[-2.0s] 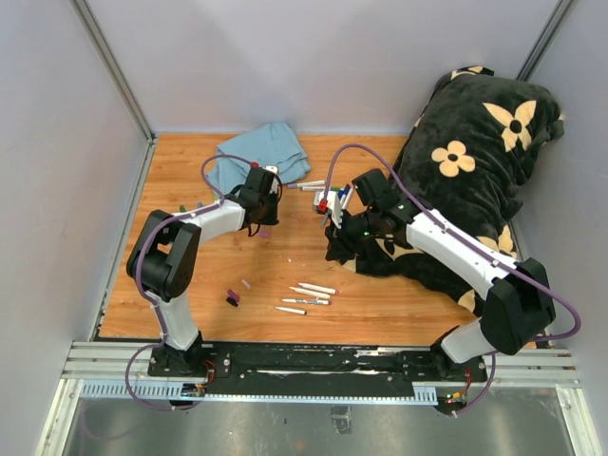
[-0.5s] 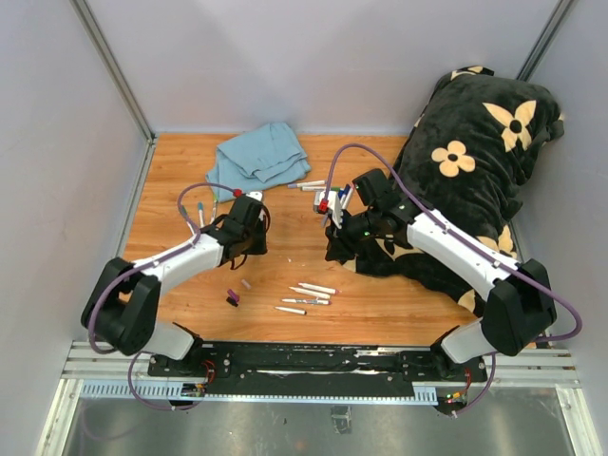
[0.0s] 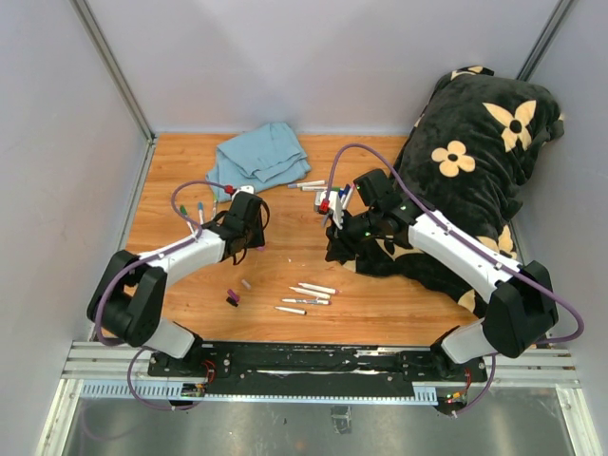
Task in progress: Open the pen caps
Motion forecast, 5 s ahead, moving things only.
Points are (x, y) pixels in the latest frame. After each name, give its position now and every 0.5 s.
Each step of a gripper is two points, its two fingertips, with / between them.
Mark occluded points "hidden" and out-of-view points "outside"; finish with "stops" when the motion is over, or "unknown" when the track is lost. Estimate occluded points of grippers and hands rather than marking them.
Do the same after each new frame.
pink pen cap: (260, 248) hidden hidden (254, 276) (254, 276) (254, 276) hidden hidden hidden (254, 276) (254, 276)
robot's left gripper: (250, 238)/(261, 237) (253, 241)/(261, 240) (251, 257)/(257, 257) (245, 268)/(254, 267) (259, 243)/(283, 244) (274, 241)/(295, 246) (287, 247)/(308, 252) (293, 248)/(315, 253) (302, 251)/(324, 258) (314, 241)/(336, 247) (320, 225)/(335, 229)
robot's right gripper: (326, 258)/(327, 250) (328, 255)/(330, 247) (328, 255)/(330, 247) (329, 255)/(330, 247) (332, 252)/(333, 244) (335, 248)/(337, 239) (338, 245)/(340, 237) (340, 242)/(343, 234) (341, 242)/(343, 233) (341, 242)/(344, 233) (347, 236)/(349, 228)

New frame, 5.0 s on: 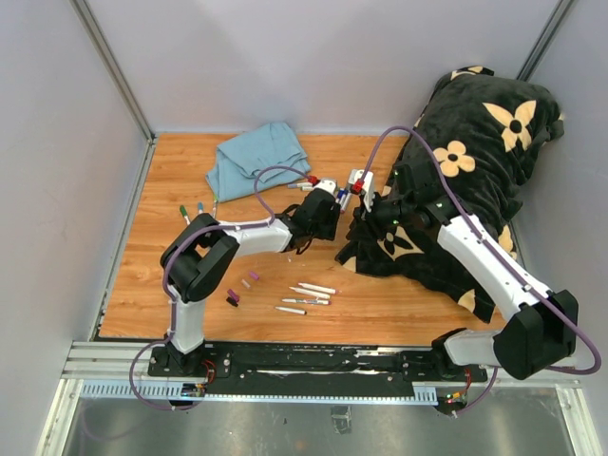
lavender pen: hidden hidden hidden hidden (297, 232) (300, 235) (308, 238) (319, 239) (324, 241) (331, 236) (337, 235)
translucent lavender pen cap: hidden hidden hidden hidden (300, 217) (301, 218) (308, 220) (319, 220) (323, 222) (328, 219) (334, 219)
robot's left gripper: (319, 224)/(334, 227) (319, 219)/(329, 222) (321, 218)/(328, 220) (318, 223)/(321, 224) (302, 233)/(304, 234) (298, 253)/(300, 253) (310, 253)/(311, 254) (321, 252)/(323, 252) (326, 253)/(328, 254) (311, 235)/(329, 238) (317, 189)/(340, 181)
robot's right gripper: (347, 236)/(350, 228) (347, 237)/(350, 228) (347, 237)/(350, 228) (347, 237)/(349, 229) (340, 246)/(343, 238) (333, 249)/(336, 238) (326, 246)/(330, 238) (319, 247)/(322, 240) (319, 247)/(320, 245) (321, 242)/(322, 240) (334, 239)/(335, 238)

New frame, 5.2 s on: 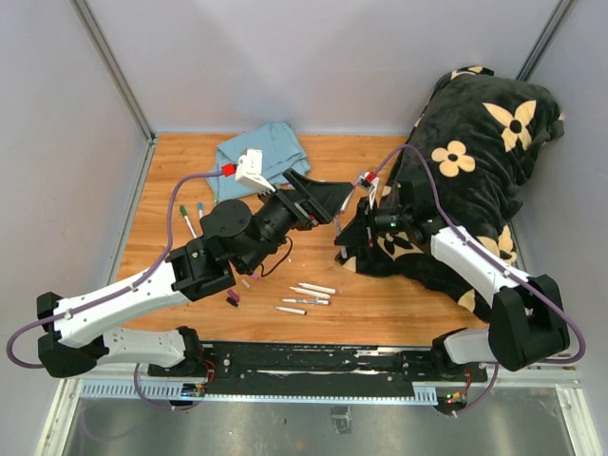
lavender pen: (340, 236) (340, 235) (340, 240) (339, 244) (333, 251) (332, 256) stops
translucent lavender pen cap: (336, 219) (335, 219) (335, 225) (332, 229) (326, 237) (323, 242) stops
robot's left gripper: (325, 189)/(350, 182) (302, 199)/(331, 198) (278, 230)/(301, 238) (289, 238)/(303, 248) (288, 246)/(301, 258) (285, 239)/(295, 250) (291, 239)/(296, 249) (290, 237)/(296, 247) (311, 235)/(317, 240) (324, 237)/(328, 240) (328, 239)/(328, 240)
robot's right gripper: (335, 240)/(336, 239) (335, 240)/(336, 239) (336, 247)/(337, 246) (335, 252)/(335, 250) (330, 261)/(330, 259) (329, 265)/(329, 263) stops

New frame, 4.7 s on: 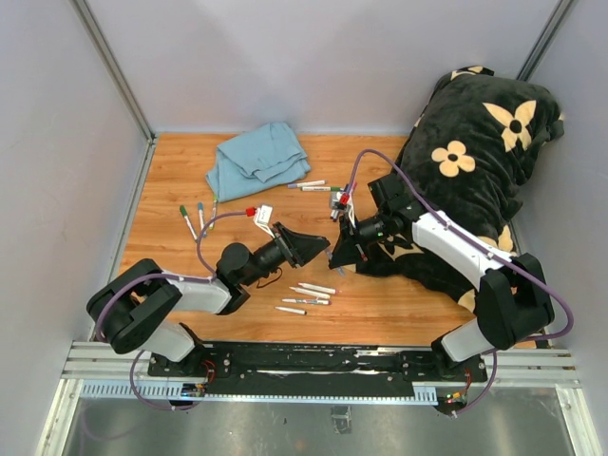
lavender pen: (333, 257) (330, 254) (327, 253) (324, 255) (322, 269) (321, 271) (324, 274) (324, 281) stops
translucent lavender pen cap: (325, 246) (320, 243) (317, 240) hidden hidden hidden hidden hidden hidden (261, 268) (261, 268)
robot's left gripper: (326, 239)/(329, 241) (326, 236)/(326, 236) (295, 204)/(296, 204) (258, 205)/(259, 204) (257, 253)/(258, 252) (261, 271)/(262, 270) (259, 269)/(261, 267) (258, 269)/(262, 265) (256, 266)/(261, 261) (249, 257)/(257, 249) (242, 256)/(259, 249)
robot's right gripper: (329, 265)/(329, 263) (329, 268)/(328, 261) (321, 262)/(321, 261) (324, 266)/(325, 264) (326, 281)/(327, 279) (327, 281)/(328, 279) (330, 284)/(330, 281) (330, 284)/(332, 279) (330, 285)/(333, 276) (330, 270)/(331, 259) (330, 269)/(331, 258)

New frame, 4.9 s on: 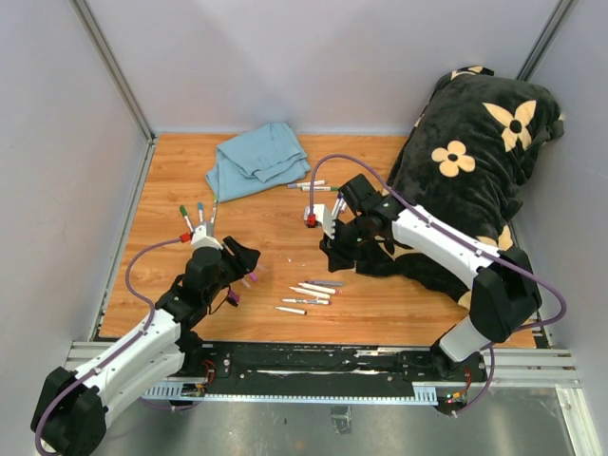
white marker with lime green cap: (214, 214) (214, 214) (214, 214) hidden hidden (214, 214) (214, 214) (214, 214) (215, 214) (220, 218) (230, 232)
robot's left gripper: (245, 257)/(258, 251) (234, 247)/(257, 243) (225, 229)/(253, 226) (223, 225)/(253, 220) (220, 224)/(249, 218) (216, 192)/(239, 185) (215, 192)/(226, 190) (212, 203)/(221, 202) (214, 209)/(219, 209) (218, 213)/(221, 213) (227, 231)/(230, 230)

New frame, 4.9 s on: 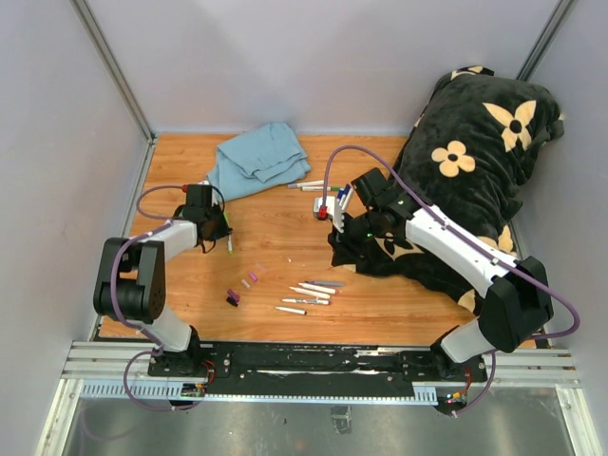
white marker with lime green cap: (228, 232) (243, 237) (259, 240) (276, 241) (293, 242) (306, 239) (315, 238) (323, 236) (326, 239) stops
robot's left gripper: (228, 231)/(230, 231) (243, 234)/(245, 233) (260, 239)/(262, 238) (276, 239)/(278, 239) (292, 244)/(293, 244) (308, 238)/(310, 238) (315, 238)/(316, 239) (296, 238)/(311, 247) (288, 247)/(304, 260) (291, 252)/(306, 266) (290, 253)/(300, 266)
robot's right gripper: (332, 264)/(333, 252) (330, 267)/(331, 255) (327, 268)/(328, 255) (323, 264)/(324, 250) (318, 266)/(321, 252) (312, 263)/(316, 251) (314, 257)/(315, 255) (324, 255)/(325, 252) (331, 255)/(331, 252) stops

